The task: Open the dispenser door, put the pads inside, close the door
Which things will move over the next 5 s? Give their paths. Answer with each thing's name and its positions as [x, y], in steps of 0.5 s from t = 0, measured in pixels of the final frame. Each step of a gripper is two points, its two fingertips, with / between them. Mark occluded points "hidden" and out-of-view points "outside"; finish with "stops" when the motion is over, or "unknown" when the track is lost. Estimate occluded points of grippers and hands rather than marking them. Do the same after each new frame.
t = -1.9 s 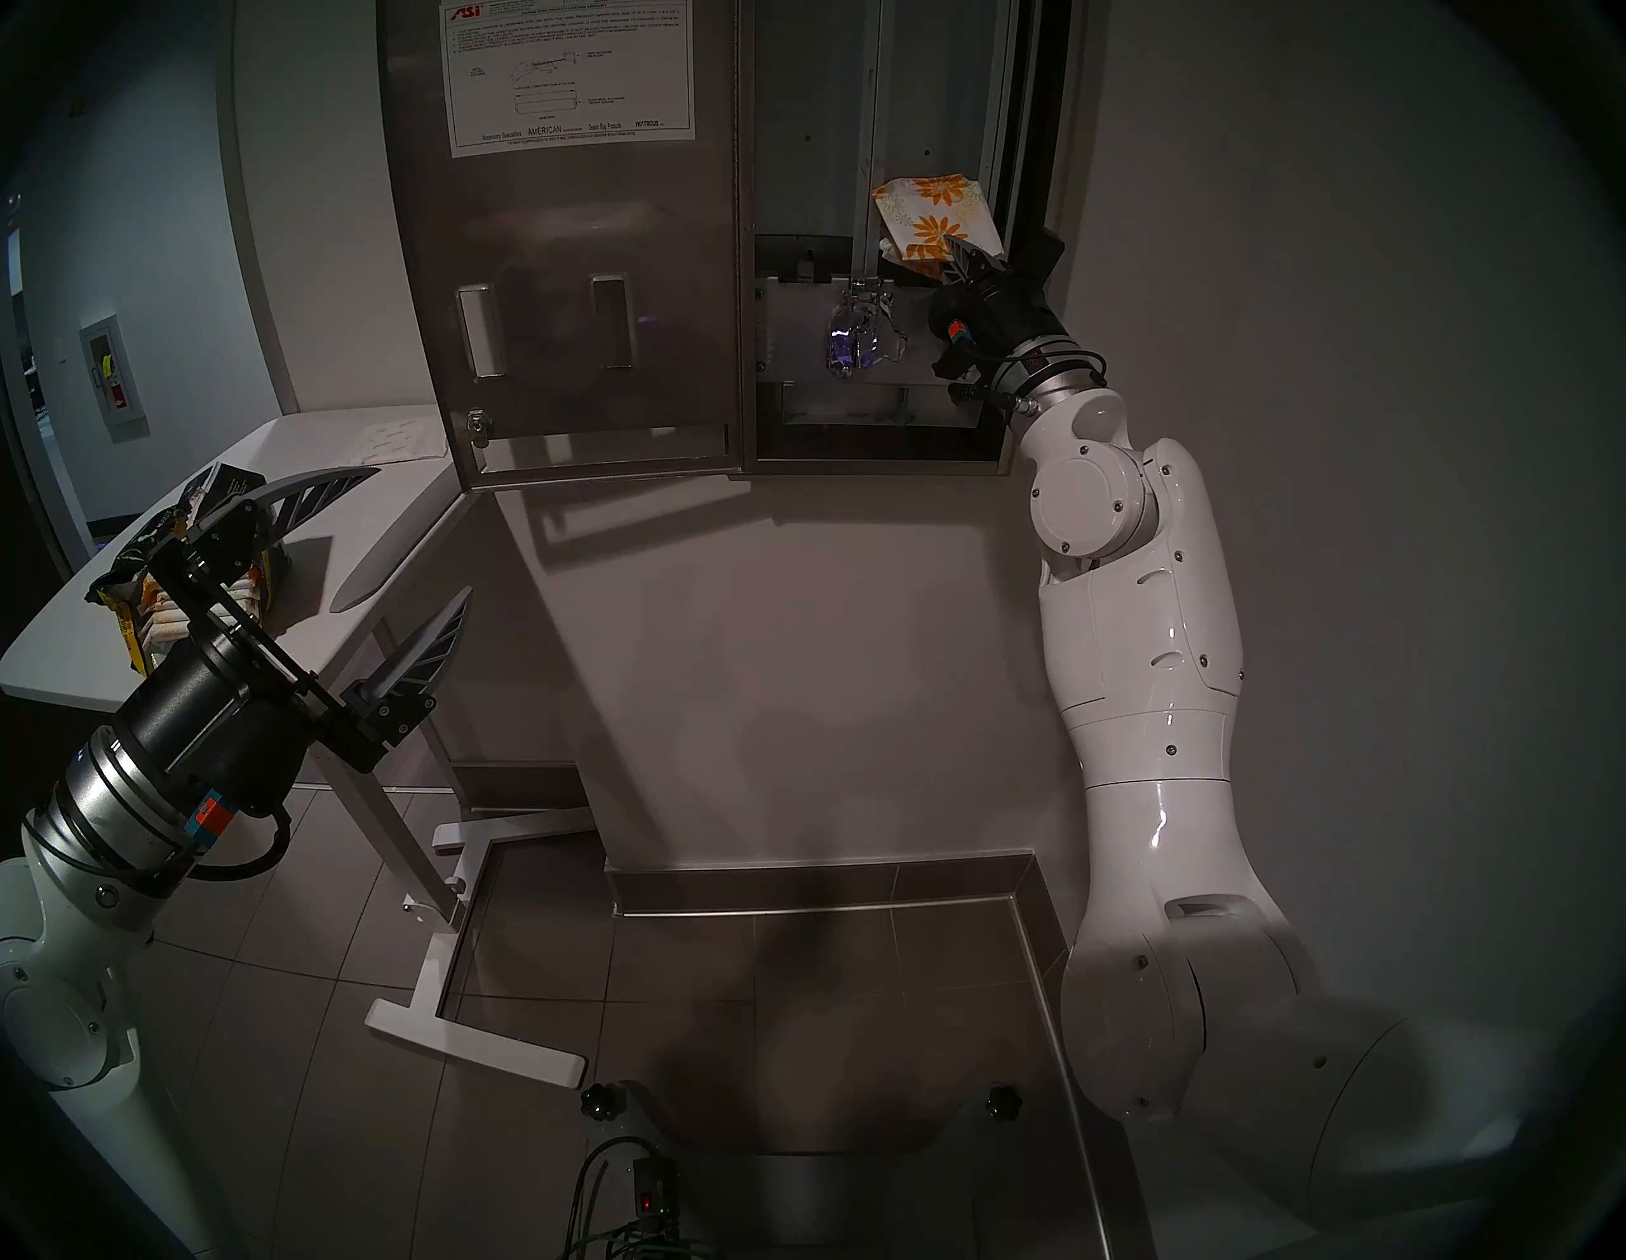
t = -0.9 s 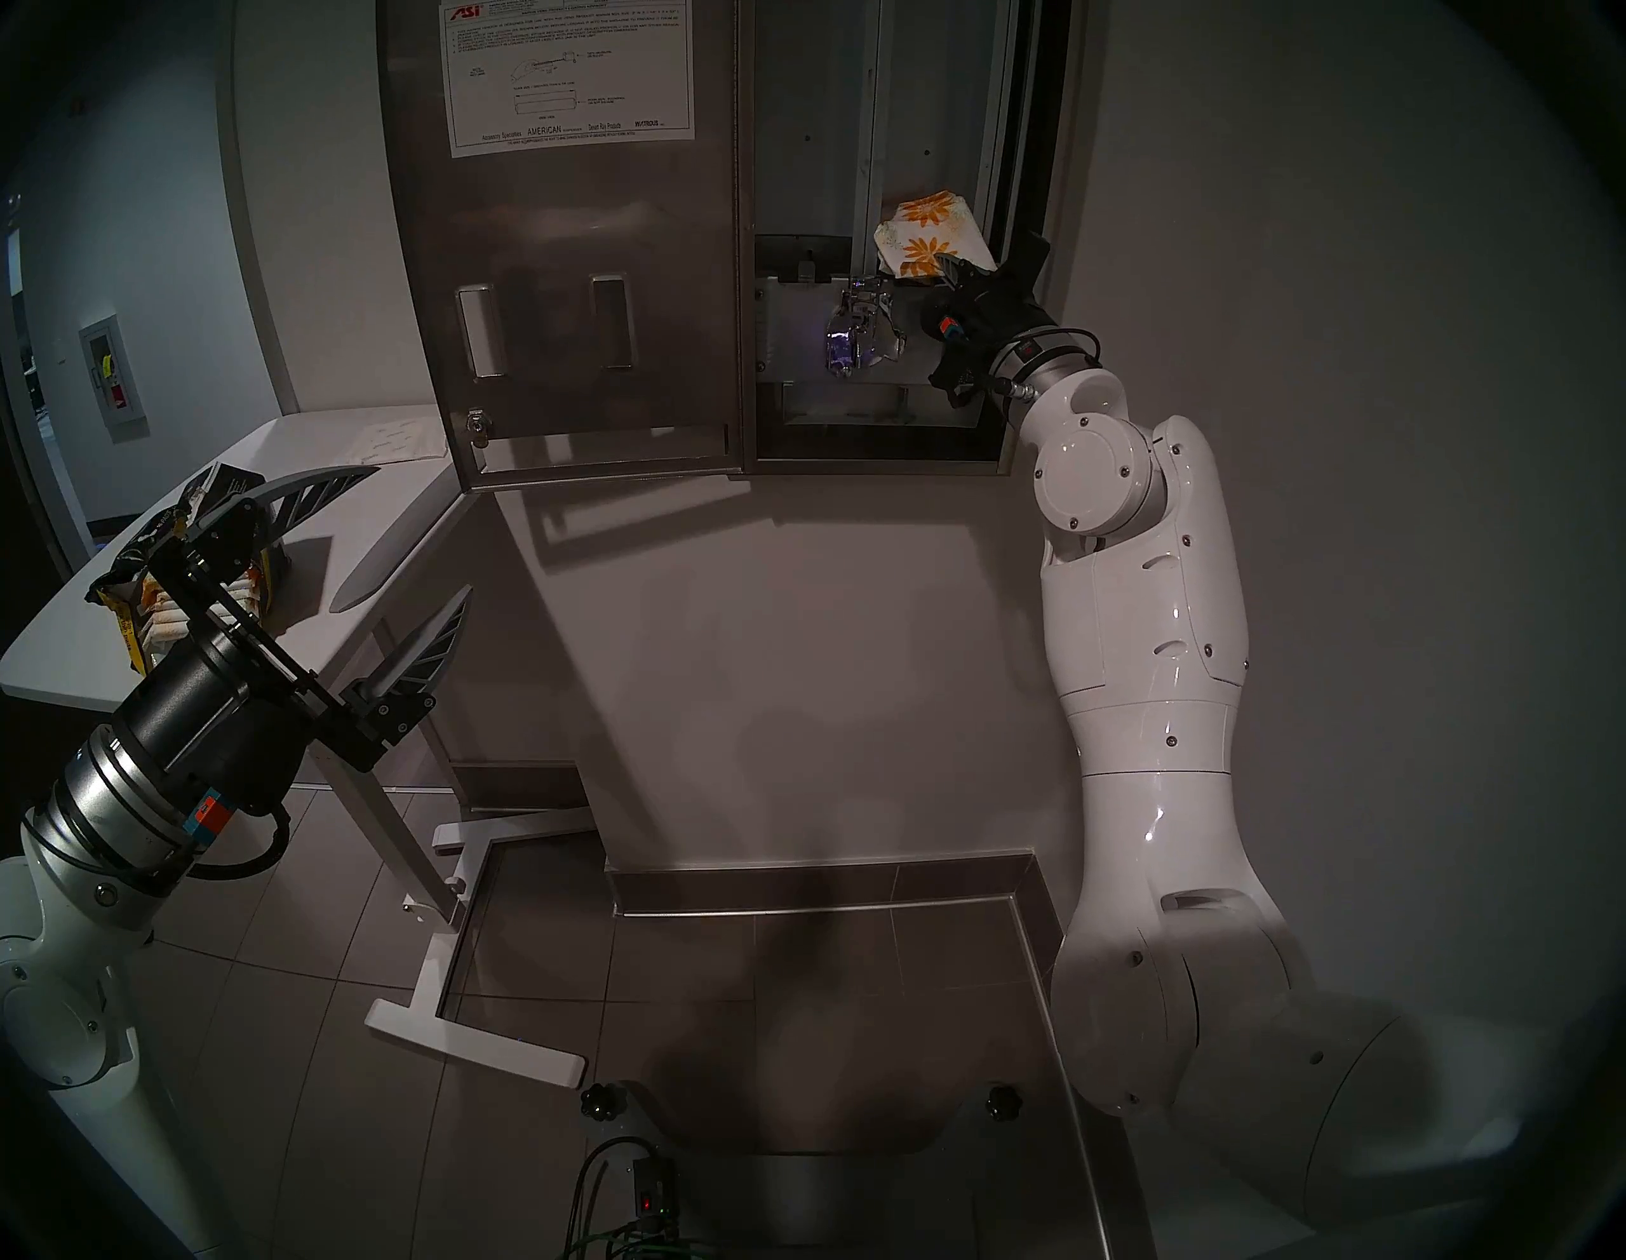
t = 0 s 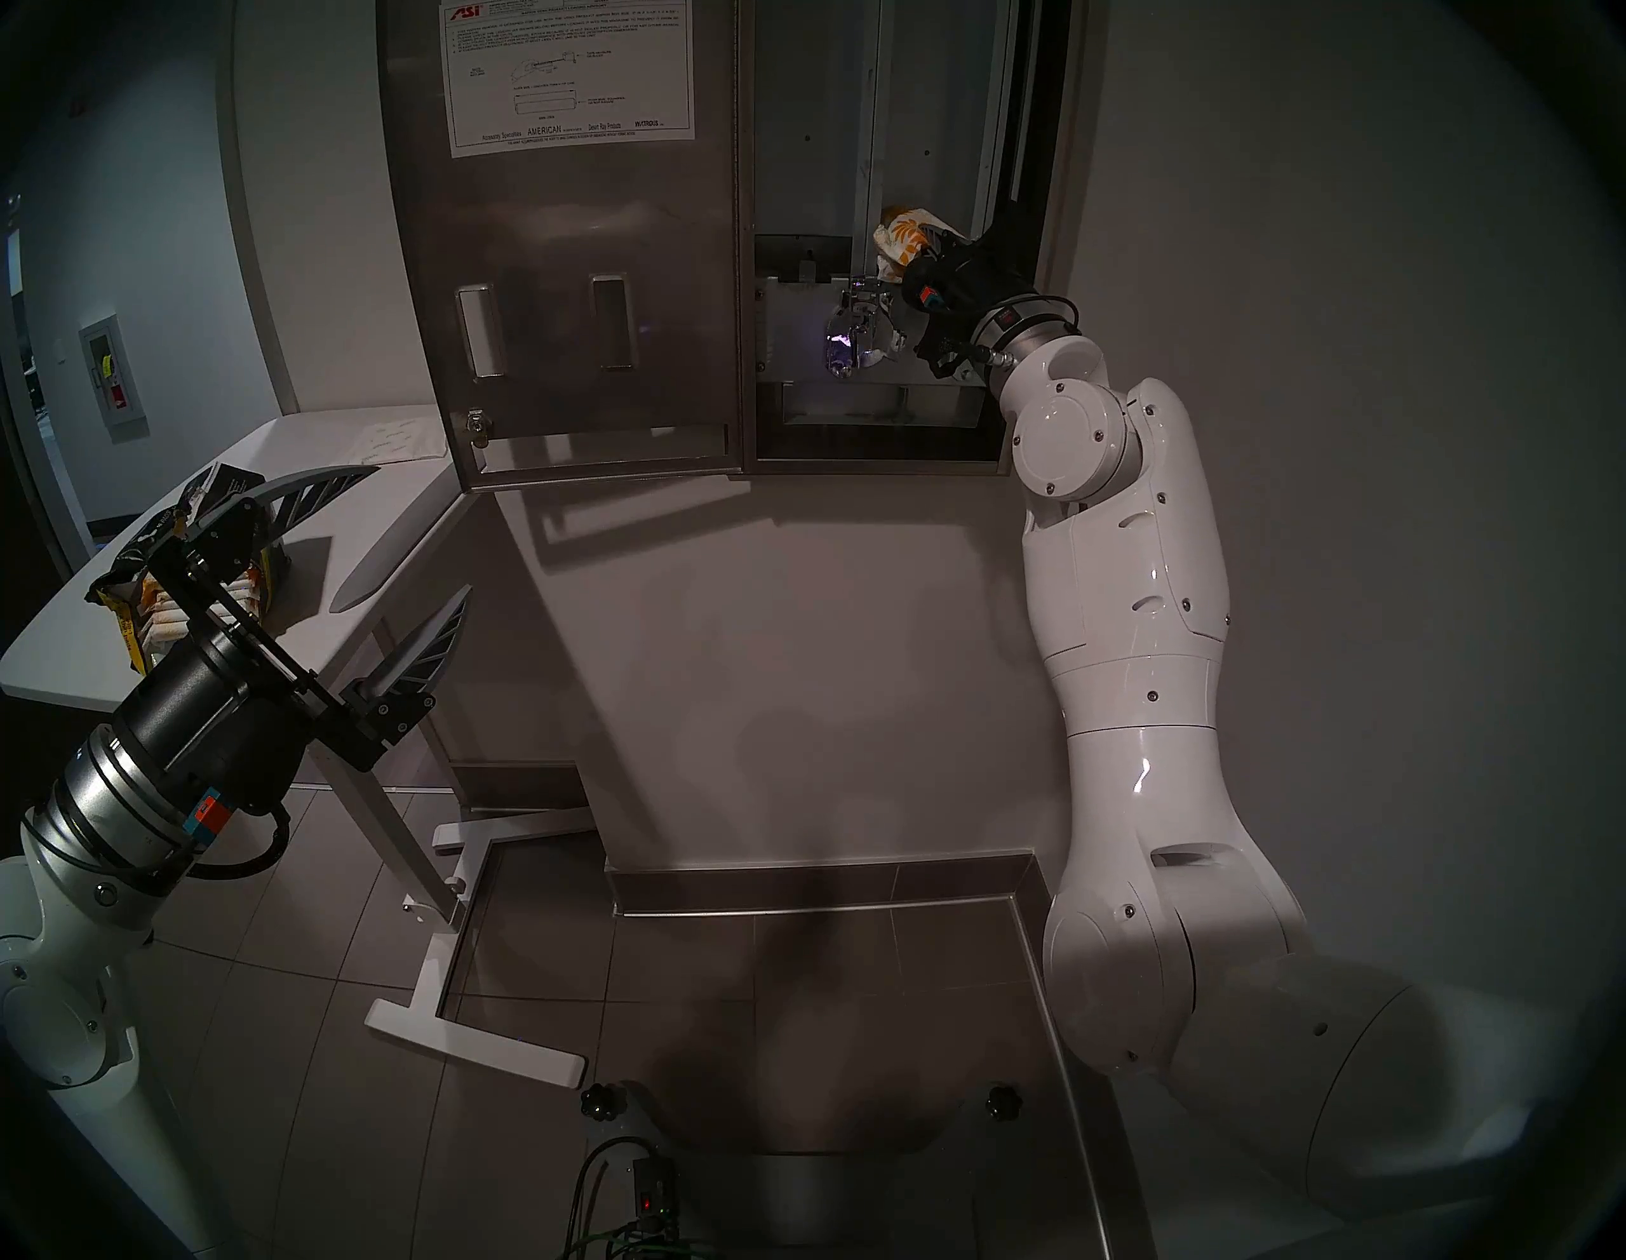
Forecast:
robot's right gripper: [942, 246]/[941, 248] [958, 248]/[957, 250] [953, 253]/[952, 255] [952, 252]/[951, 254] [960, 238]/[948, 259] [963, 233]/[937, 288] [984, 239]/[953, 303] [1027, 208]/[974, 295] [1083, 173]/[1003, 257] [1171, 226]/[1070, 286] [1189, 340]/[1089, 389]

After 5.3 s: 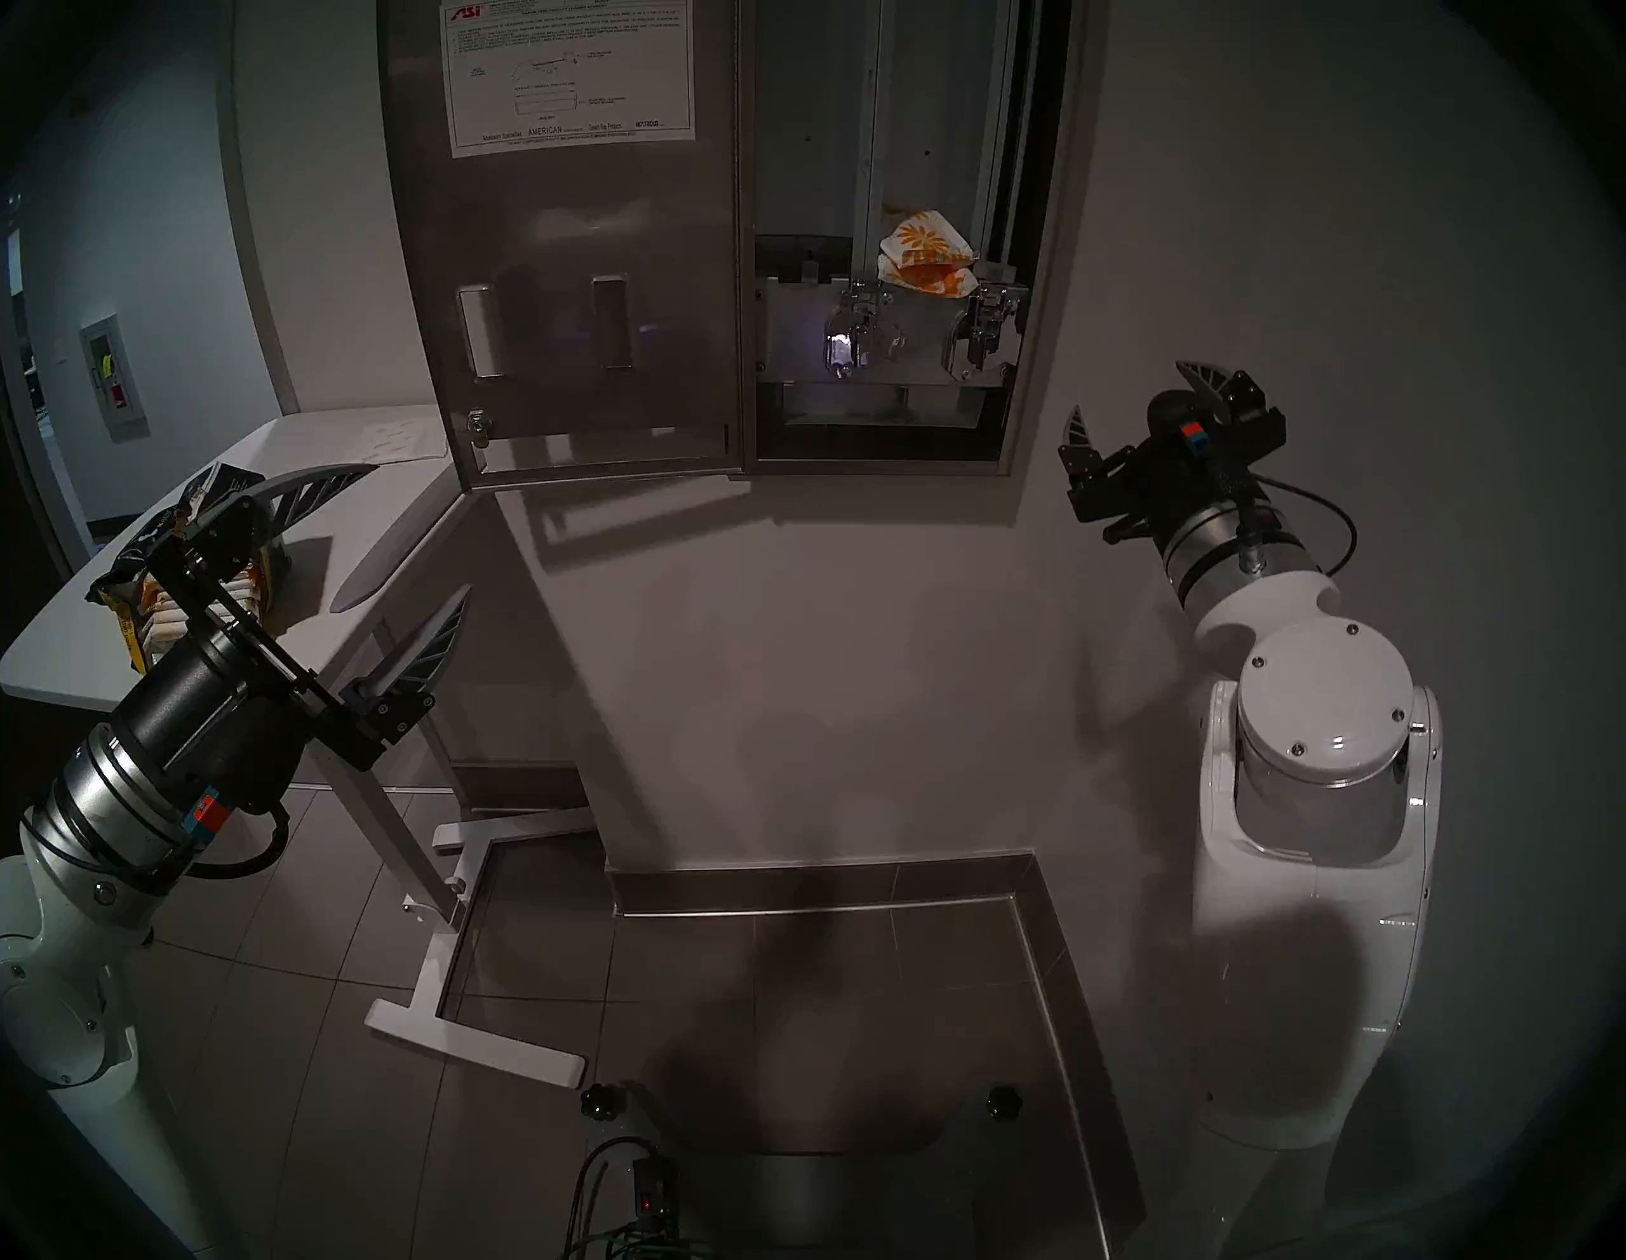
robot's left gripper: [312, 518]/[414, 633] [311, 518]/[414, 633] [312, 518]/[414, 632] [287, 458]/[395, 577] [270, 364]/[363, 484] [334, 342]/[395, 456] [329, 299]/[388, 405] [276, 306]/[348, 395] [259, 325]/[335, 394] [255, 336]/[328, 392] [279, 324]/[346, 380]
robot's right gripper: [1200, 397]/[1098, 439] [1201, 463]/[1099, 493] [1200, 484]/[1098, 508] stops

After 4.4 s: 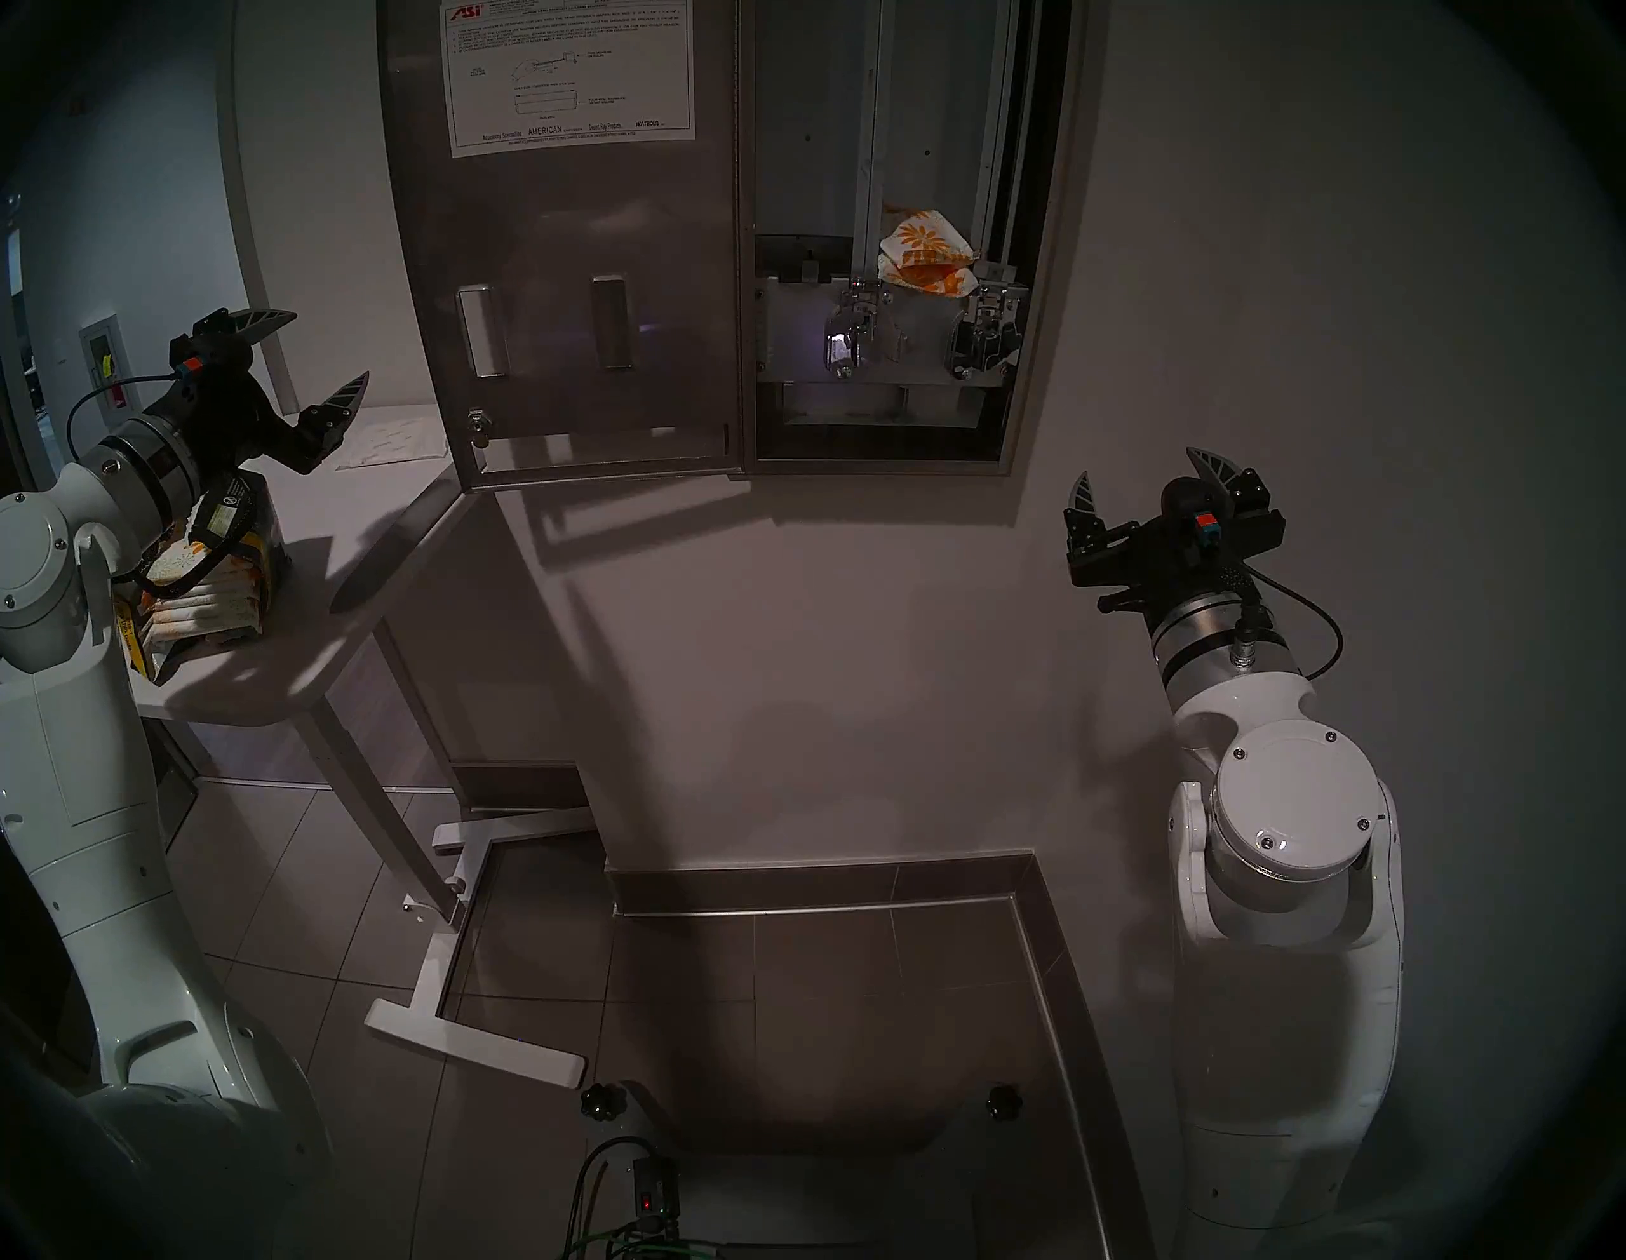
robot's left gripper: [253, 330]/[328, 389] [269, 329]/[338, 382] [303, 323]/[367, 381] [323, 317]/[383, 374] [351, 316]/[408, 372] [382, 302]/[439, 357] [385, 294]/[443, 349] [390, 304]/[417, 330] [391, 316]/[399, 323] [391, 326]/[396, 331] [404, 331]/[410, 337]

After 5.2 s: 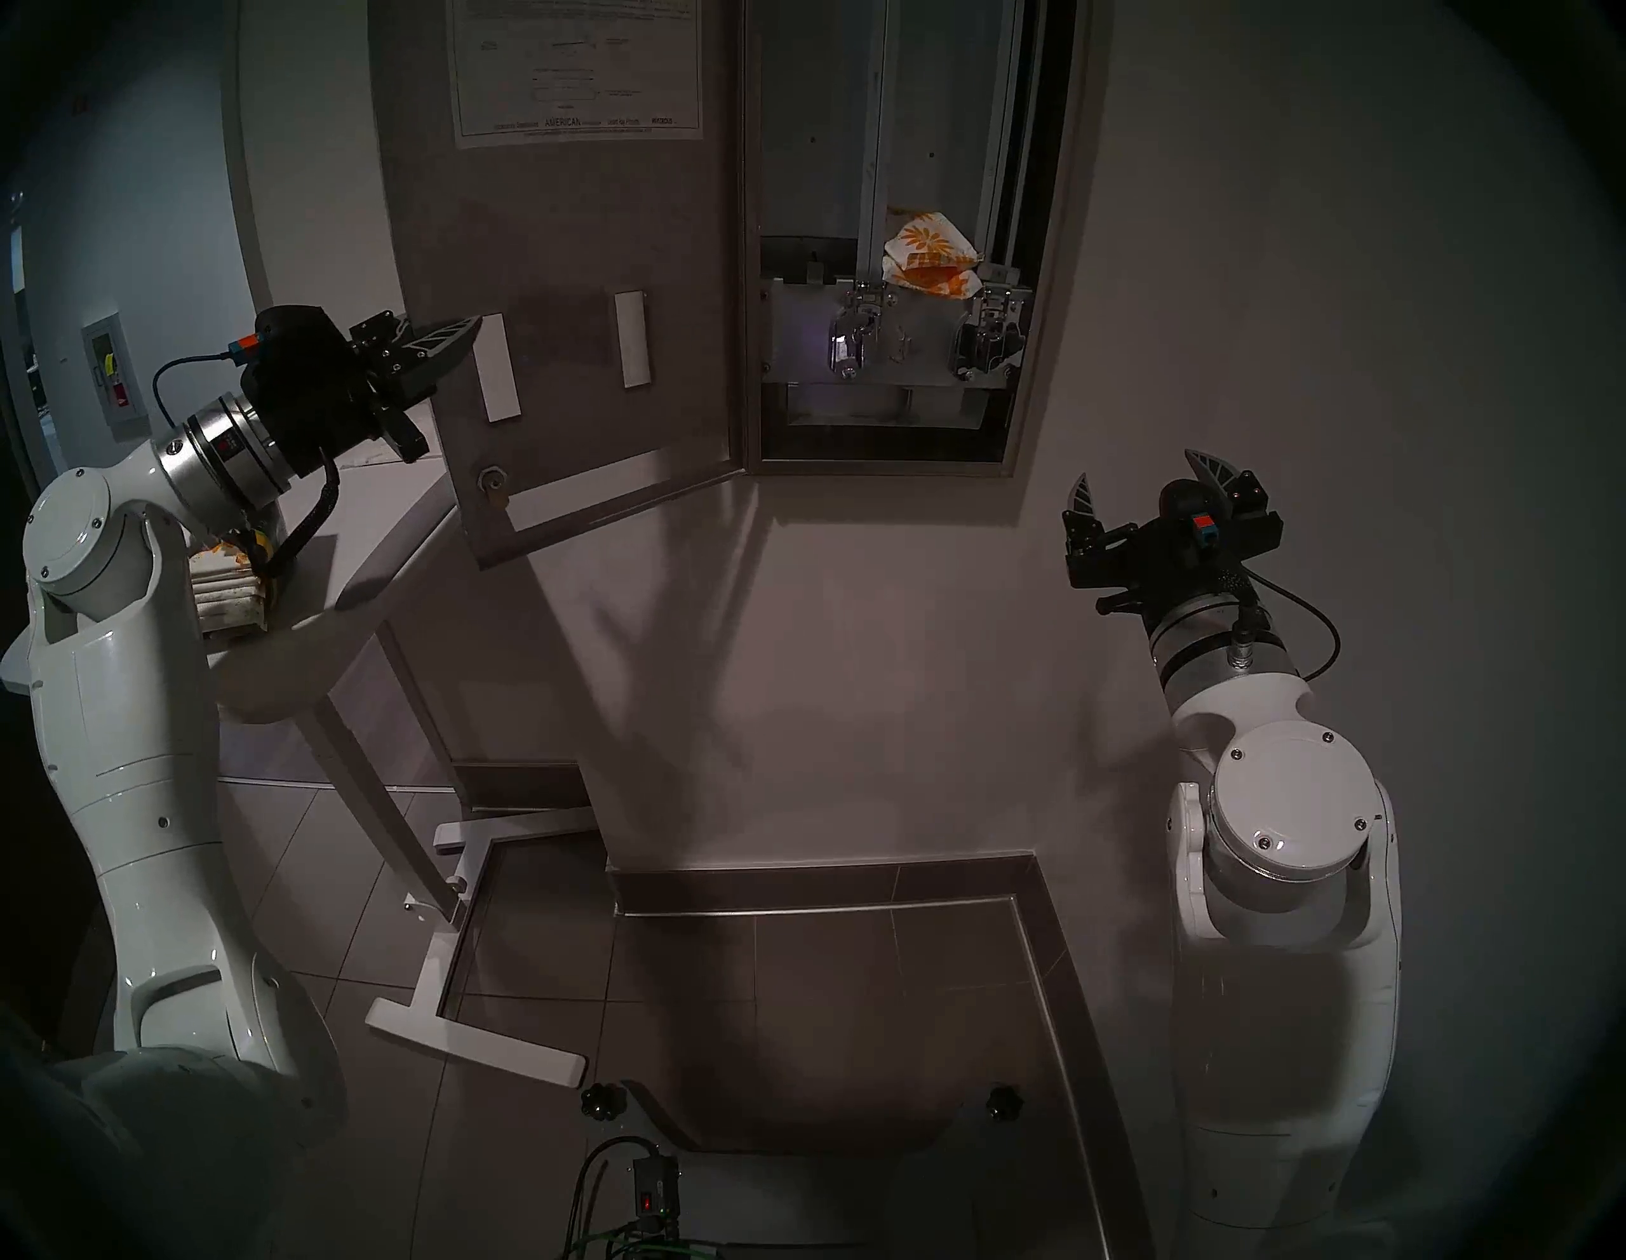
stainless steel dispenser door: [574, 249] [640, 269] [905, 249] stops
robot's left gripper: [433, 332]/[439, 339] [570, 367]/[578, 386] [672, 429]/[673, 434] [658, 438]/[661, 443] [583, 458]/[610, 500] [574, 471]/[604, 515] [550, 449]/[628, 554] [570, 464]/[635, 557] [602, 436]/[658, 530] [612, 397]/[663, 495] [610, 380]/[661, 481]
robot's right gripper: [1203, 484]/[1100, 507] [1202, 484]/[1100, 507] [1203, 484]/[1100, 506] [1204, 483]/[1101, 506] [1204, 483]/[1101, 506] [1204, 483]/[1101, 505] [1206, 479]/[1102, 502] [1211, 472]/[1106, 496] [1219, 469]/[1114, 489] [1215, 468]/[1109, 486] [1210, 456]/[1104, 473]

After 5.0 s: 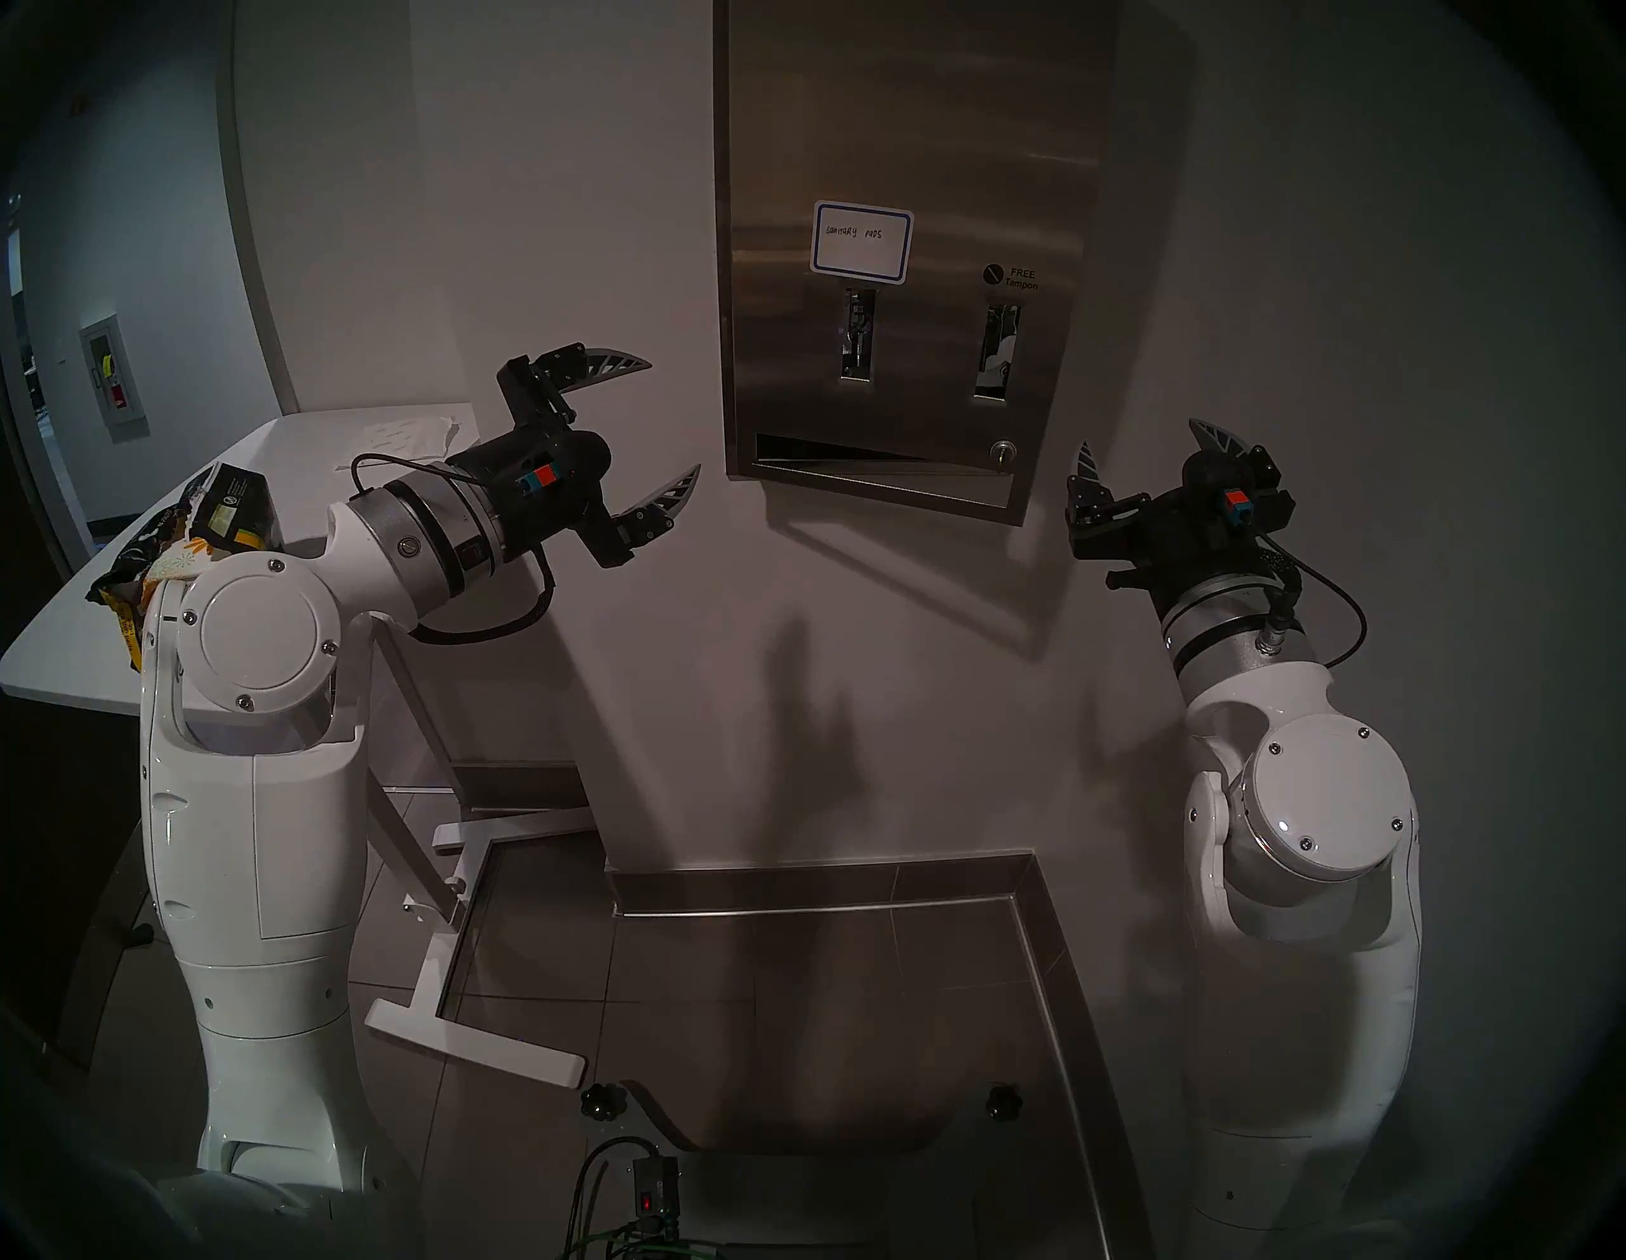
robot's right gripper: [1210, 456]/[1104, 473] [1146, 425]/[1041, 440] [1070, 418]/[971, 430] [1025, 412]/[1023, 412] [1038, 409]/[1035, 409] [1042, 396]/[1040, 396] [1052, 374]/[1049, 374] [1050, 357]/[1048, 357] [1063, 335]/[1061, 336] [1065, 323]/[1063, 323] [1050, 294]/[1047, 295]

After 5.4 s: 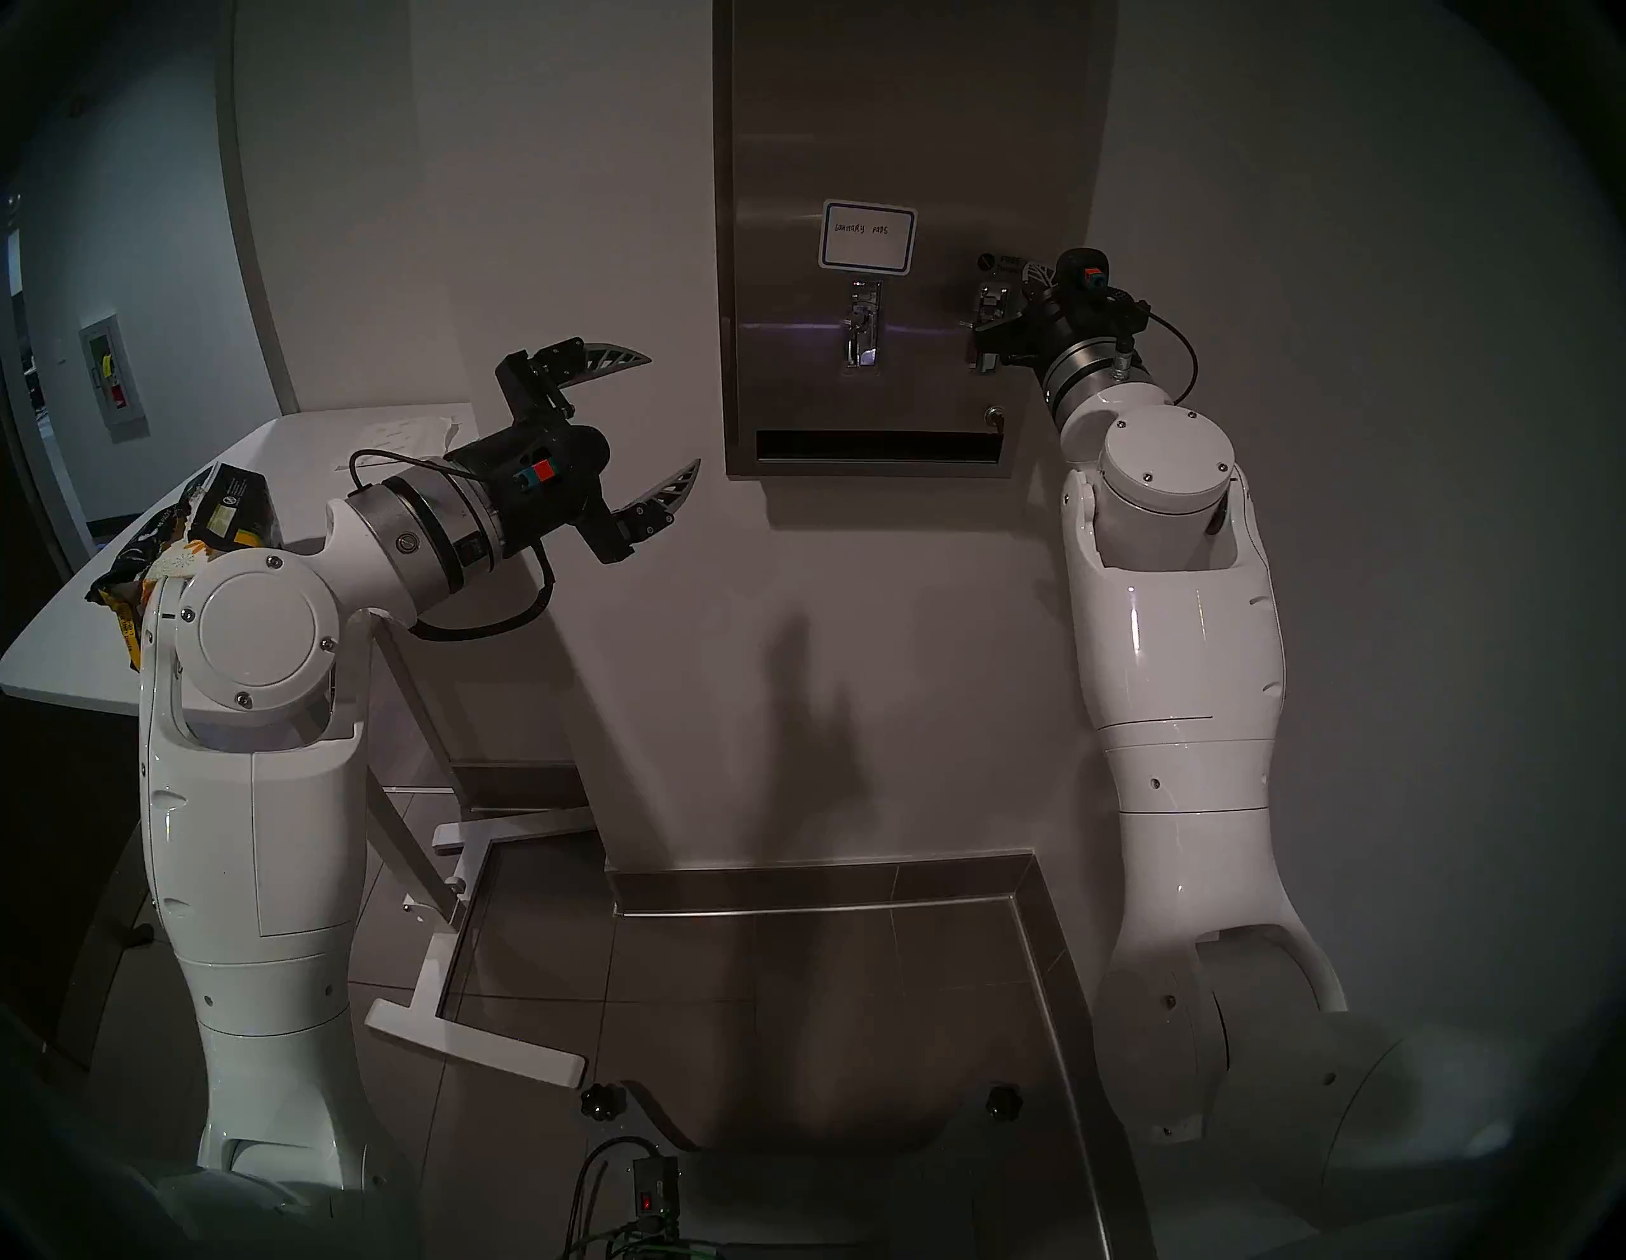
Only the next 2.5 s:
robot's right gripper: [1047, 284]/[1044, 284] [1052, 247]/[1050, 248] [1063, 258]/[1061, 258] [1132, 280]/[1129, 280] [1181, 327]/[1179, 327] [1190, 387]/[1187, 387]

